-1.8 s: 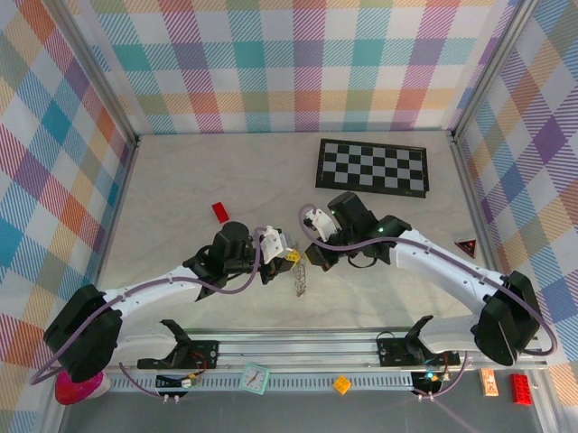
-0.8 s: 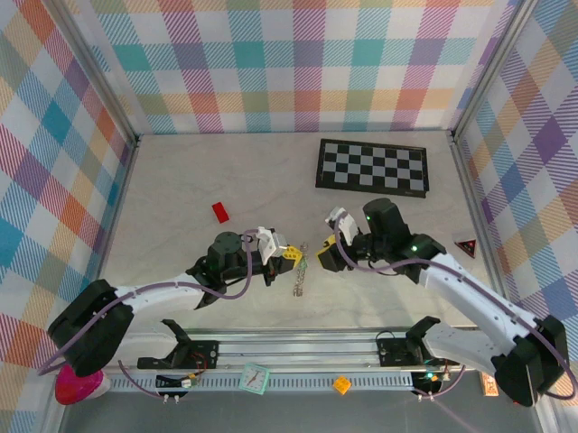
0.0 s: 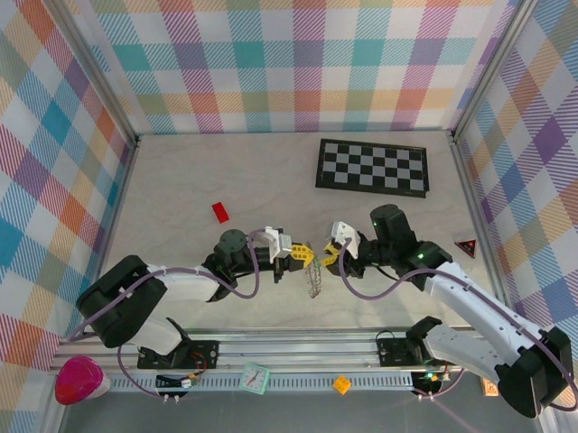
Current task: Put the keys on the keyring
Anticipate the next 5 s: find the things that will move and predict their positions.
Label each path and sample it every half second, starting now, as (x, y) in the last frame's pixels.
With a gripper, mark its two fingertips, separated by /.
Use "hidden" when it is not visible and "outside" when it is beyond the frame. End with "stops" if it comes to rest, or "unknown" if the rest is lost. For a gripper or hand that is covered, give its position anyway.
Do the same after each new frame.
robot's right gripper: (322, 263)/(324, 253) (322, 263)/(323, 255) (319, 264)/(320, 261) (317, 264)/(317, 264) (317, 266)/(319, 259) (315, 261)/(315, 258) (317, 261)/(317, 261) (315, 261)/(315, 261) (311, 261)/(311, 261) (320, 264)/(321, 256) (320, 266)/(321, 257)

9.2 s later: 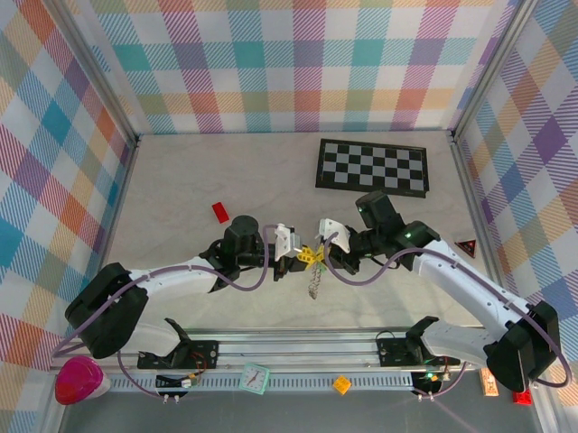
robot's right gripper: (317, 259)/(317, 257) (320, 261)/(320, 261) (317, 262)/(317, 259) (327, 266)/(331, 255) (325, 261)/(328, 253) (324, 260)/(324, 260) (322, 263)/(323, 257) (320, 258)/(321, 254) (322, 259)/(322, 259) (319, 260)/(319, 260) (324, 265)/(326, 255)

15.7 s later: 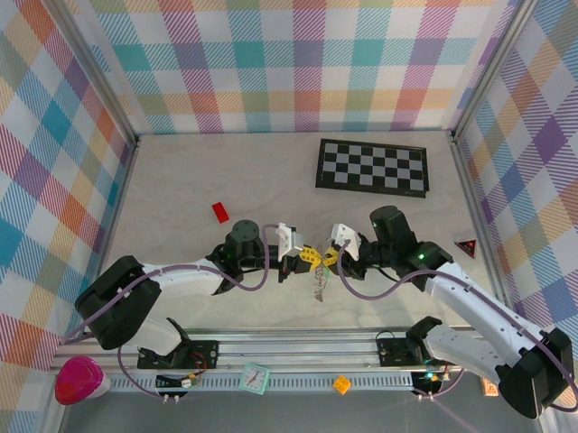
green-headed key: (326, 272) (324, 270) (323, 270) (323, 270) (326, 269) (325, 268) (326, 266) (327, 264) (328, 262) (328, 257) (329, 253)
robot's right gripper: (324, 263)/(325, 257) (322, 261)/(322, 261) (323, 261)/(323, 261) (320, 264)/(320, 264) (324, 263)/(325, 256) (331, 259)/(334, 252) (329, 275)/(333, 265) (323, 271)/(326, 264) (326, 259)/(327, 258) (326, 257)/(326, 257) (329, 254)/(329, 254)

